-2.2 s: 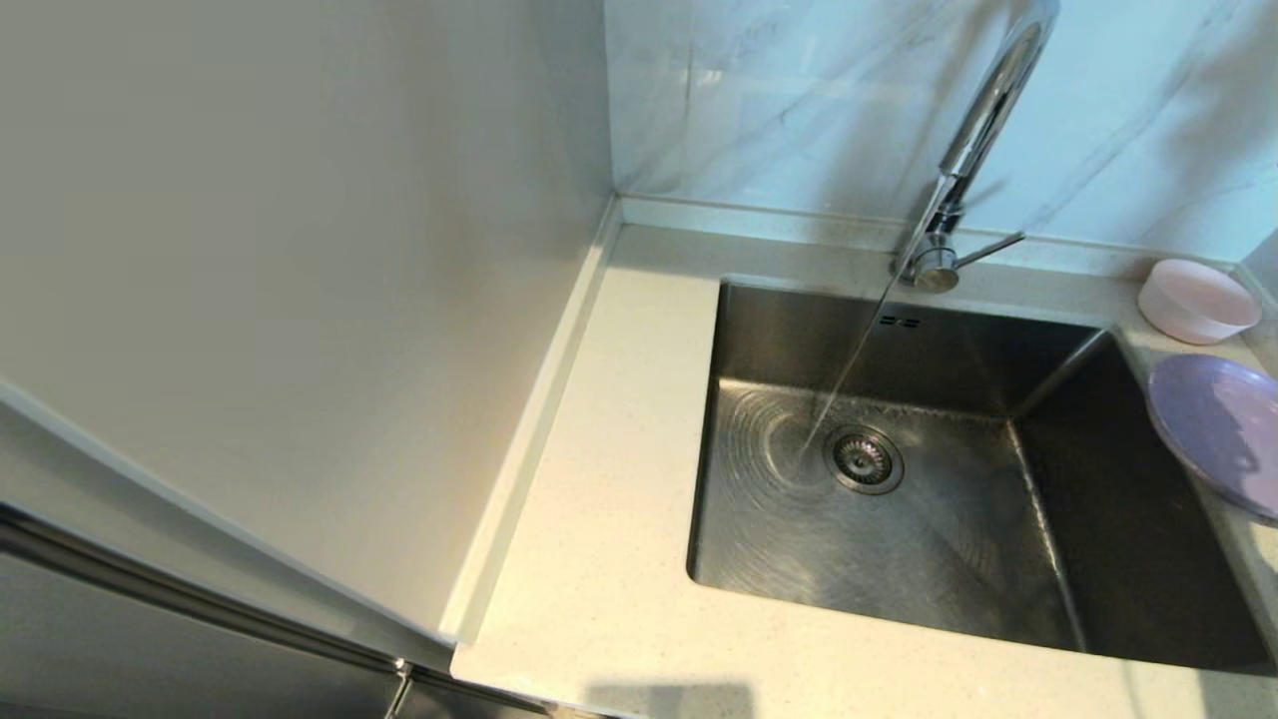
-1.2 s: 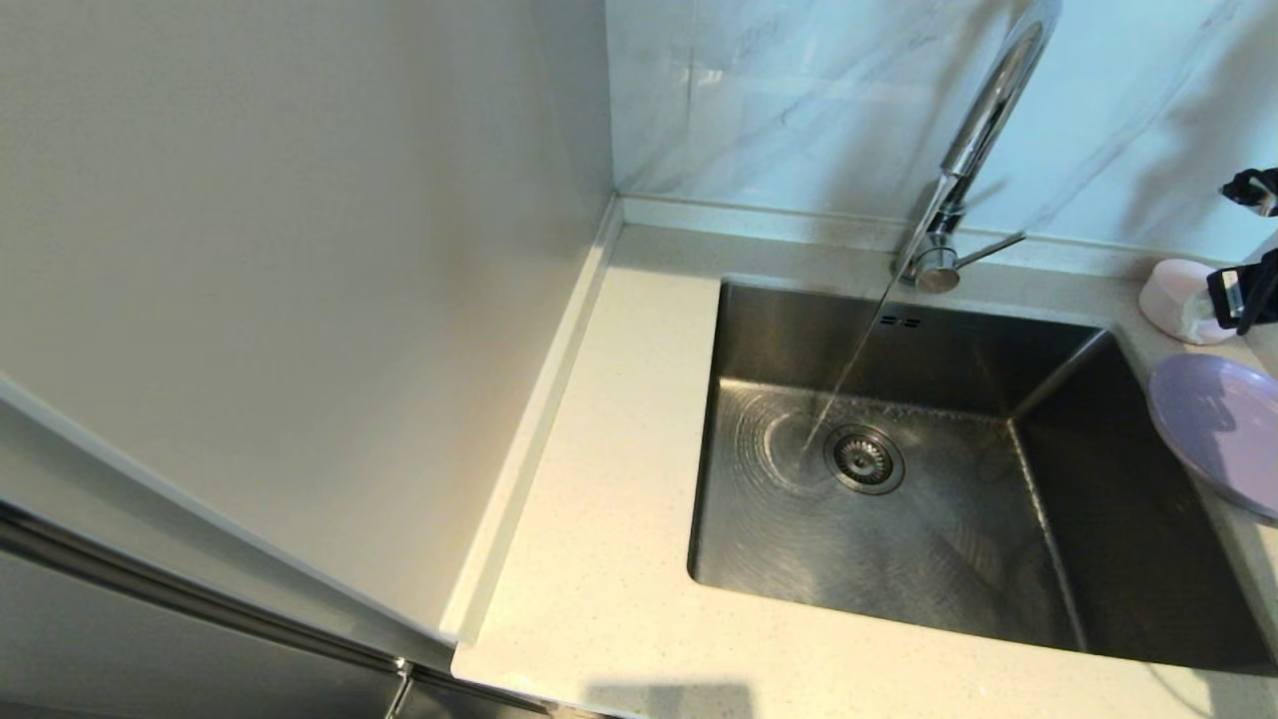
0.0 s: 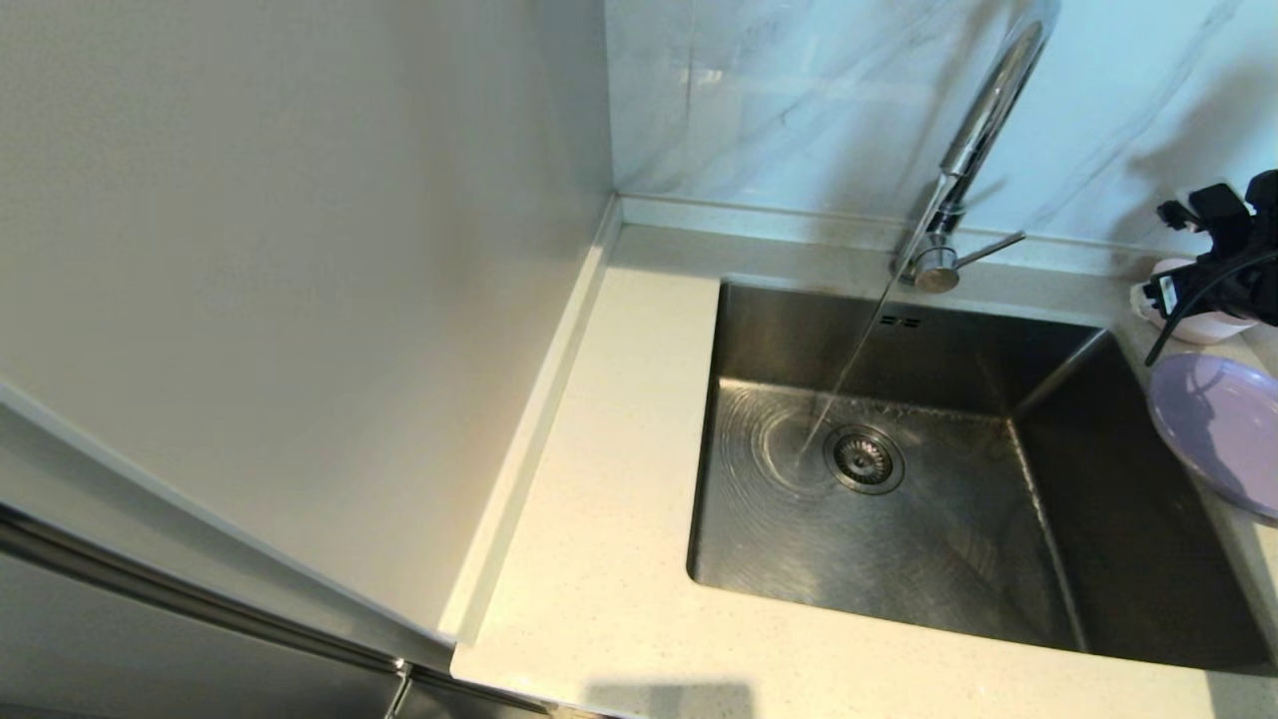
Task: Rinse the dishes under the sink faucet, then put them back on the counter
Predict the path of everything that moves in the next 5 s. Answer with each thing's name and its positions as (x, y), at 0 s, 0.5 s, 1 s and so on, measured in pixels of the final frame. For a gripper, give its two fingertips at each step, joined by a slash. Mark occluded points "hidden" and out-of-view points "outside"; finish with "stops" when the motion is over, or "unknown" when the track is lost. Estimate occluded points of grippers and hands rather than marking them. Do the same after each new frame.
robot's right gripper: (1139, 297)/(1238, 271) (1147, 308)/(1219, 287) (1179, 301)/(1182, 300) (1194, 279)/(1197, 278) (1241, 259)/(1244, 258) (1216, 291)/(1218, 290) (1188, 305)/(1190, 304) (1163, 301)/(1166, 300) (1155, 277)/(1157, 276) (1208, 261)/(1211, 260) (1223, 324)/(1225, 324)

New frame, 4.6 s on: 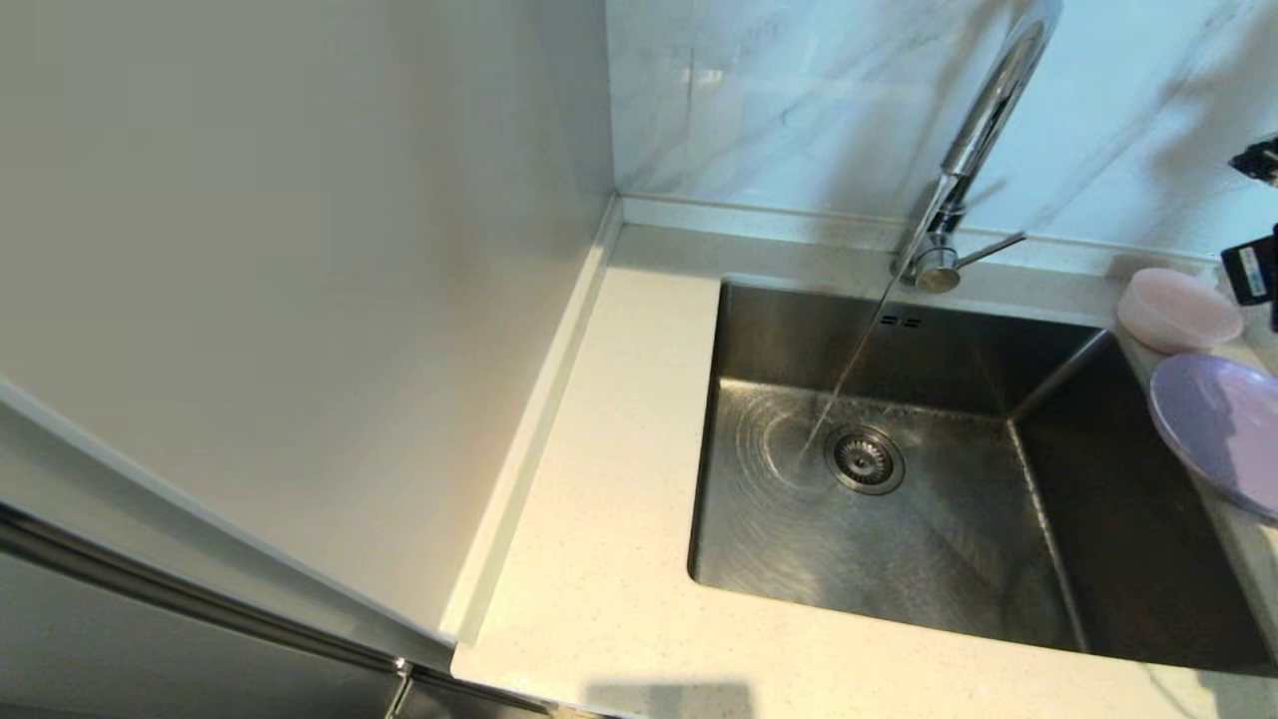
robot's right gripper: (1224, 280)/(1227, 279) (1212, 319)/(1214, 319) (1158, 292)/(1223, 282) (1143, 319)/(1230, 304) (1126, 331)/(1214, 299) (1105, 331)/(1194, 298) (1096, 338)/(1183, 304) (1112, 331)/(1166, 309) (1133, 318)/(1134, 318) (1145, 297)/(1147, 296) (1149, 359)/(1150, 358)

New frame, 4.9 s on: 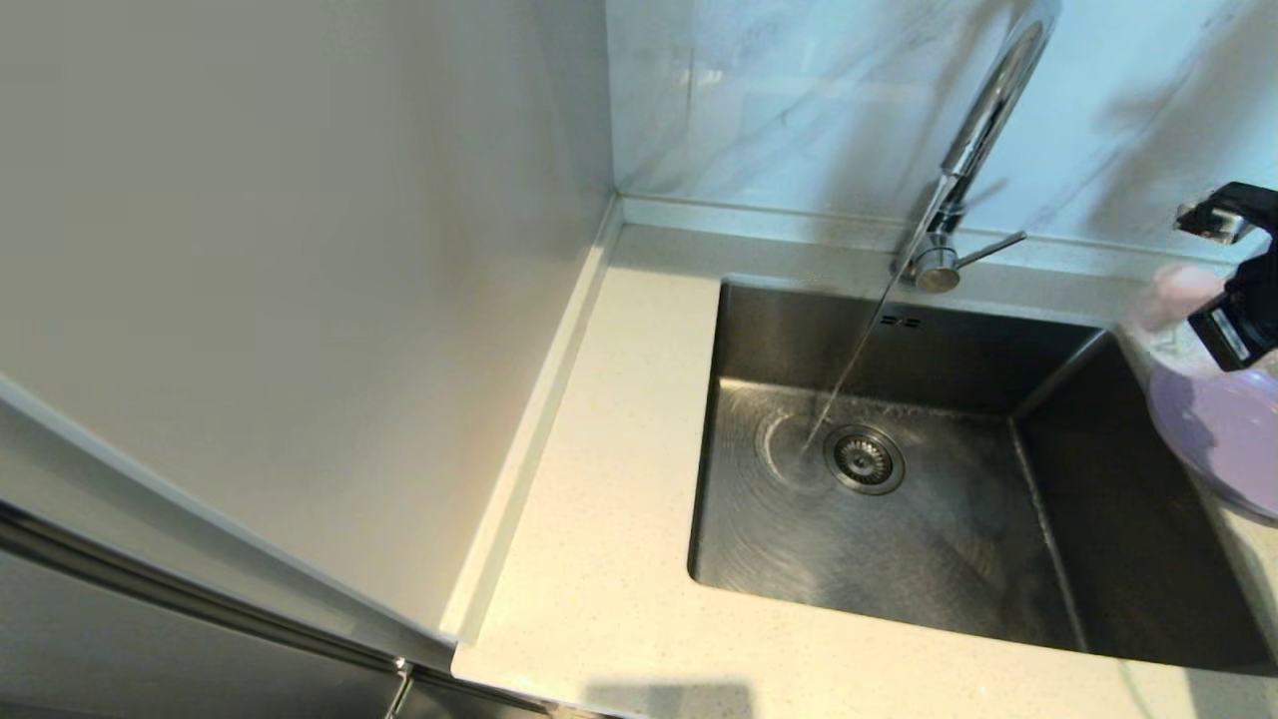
pink bowl: (1192, 314) (1094, 314) (997, 315) (919, 312) (922, 294) (944, 283) (1002, 288) (1060, 293) (1027, 324) (995, 329) (977, 279)
robot's right gripper: (1157, 346)/(1159, 345) (1072, 381)/(1072, 379) (964, 410)/(964, 408) (886, 352)/(887, 350) (876, 332)/(877, 330) (887, 306)/(889, 305) (962, 296)/(964, 295) (1013, 308)/(1015, 307) (1023, 308)/(1025, 309) (989, 246)/(989, 249) (1003, 209)/(1001, 211)

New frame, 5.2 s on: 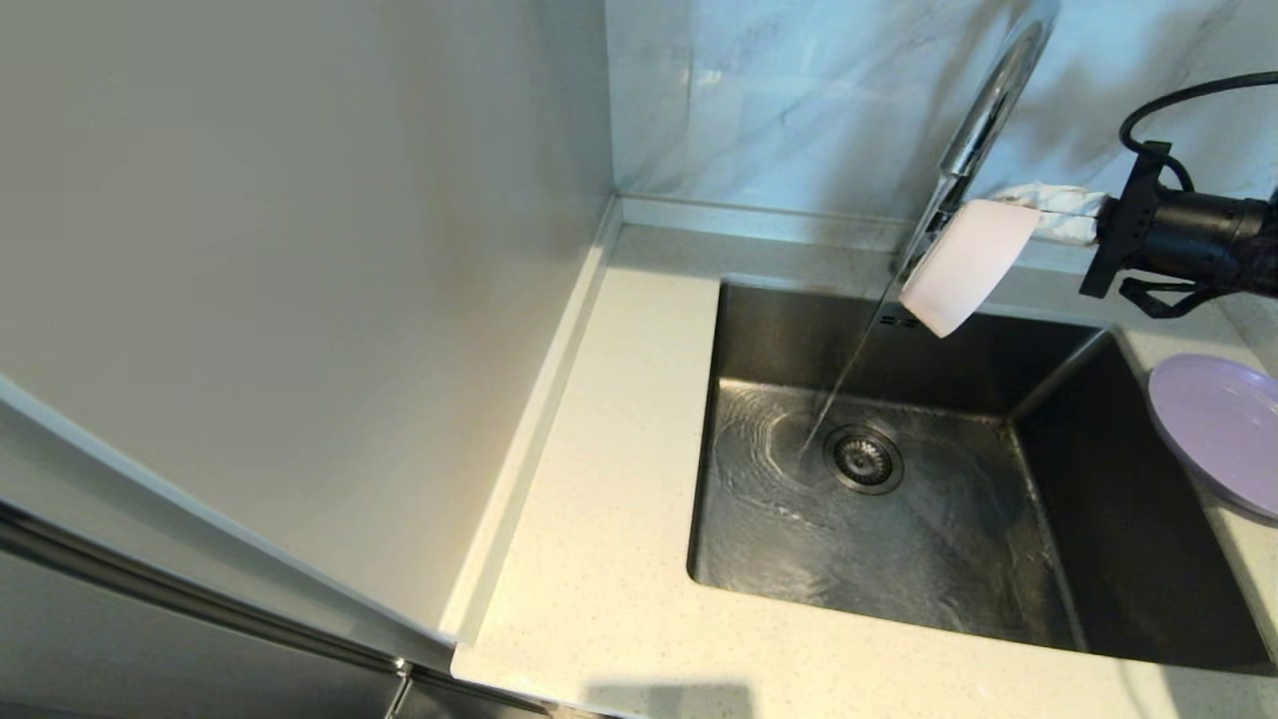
pink bowl: (968, 266) (934, 267) (952, 282) (1041, 235) (1125, 203) (1179, 276) (1227, 317) (1225, 264) (1196, 302) (1175, 305) (1170, 307)
robot's right gripper: (993, 211)/(992, 213) (953, 214)/(952, 217) (975, 228)/(975, 230) (1105, 201)/(1104, 204) (1137, 140)/(1136, 141) (1090, 191)/(1090, 192) (1148, 323)/(1151, 322) (1153, 276)/(1156, 276) (1134, 314)/(1137, 314) (1118, 322)/(1139, 316) (1111, 309)/(1179, 291)

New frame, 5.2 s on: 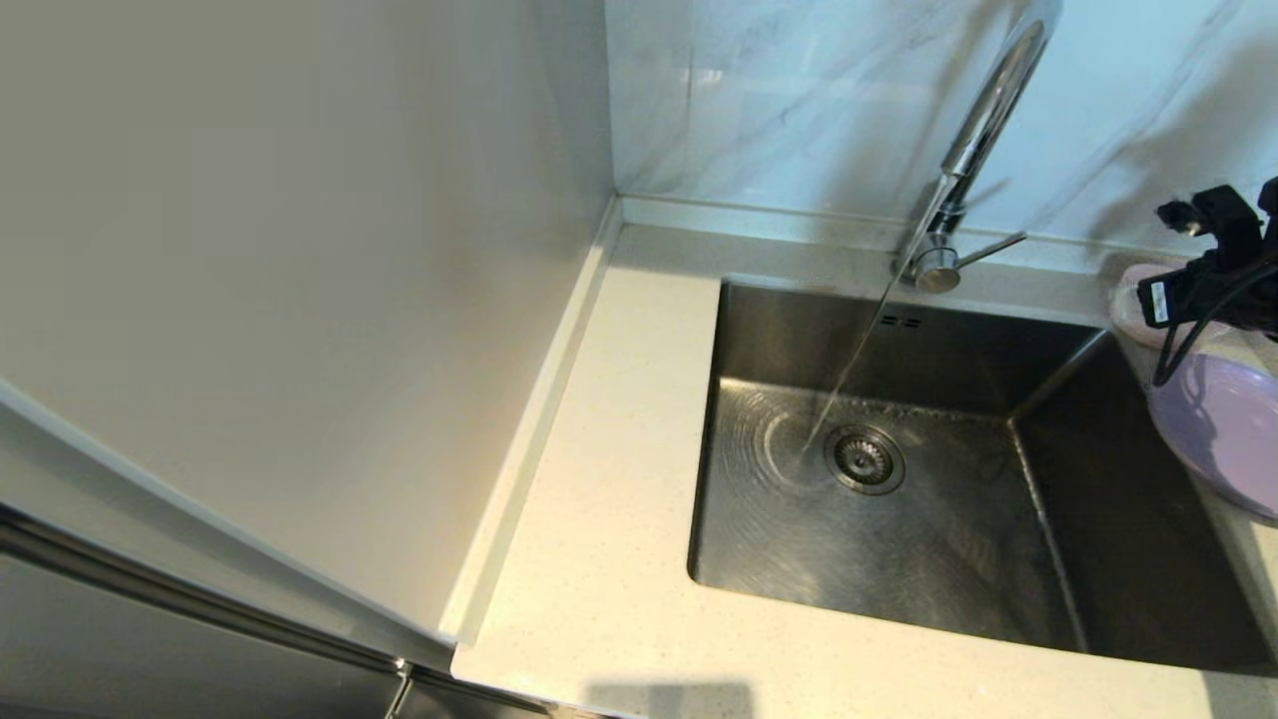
robot's right gripper: (1119, 299)/(1197, 280) (1189, 290)/outside outside outside outside outside outside outside outside (1117, 502)/(1118, 499) (961, 443)/(962, 440)

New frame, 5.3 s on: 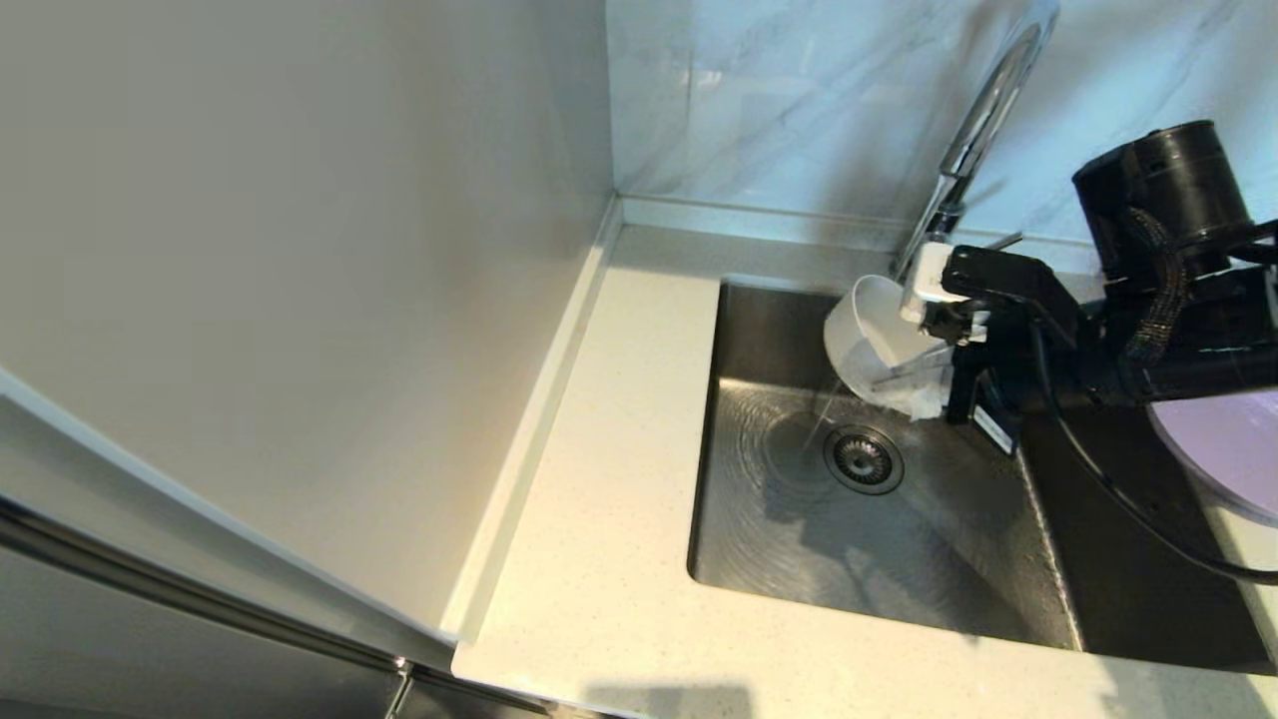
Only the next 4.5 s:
white bowl: (889, 342) (865, 320) (895, 321) (955, 325) (977, 352) (953, 317) (941, 311) (921, 297) (901, 294) (939, 291)
robot's right gripper: (882, 396)/(883, 393) (848, 371)/(848, 369) (870, 363)/(871, 361) (941, 362)/(942, 360) (960, 360)/(962, 360) (964, 260)/(965, 262) (961, 265)/(961, 268) (939, 246)/(940, 249) (919, 246)/(919, 248) (949, 243)/(949, 245)

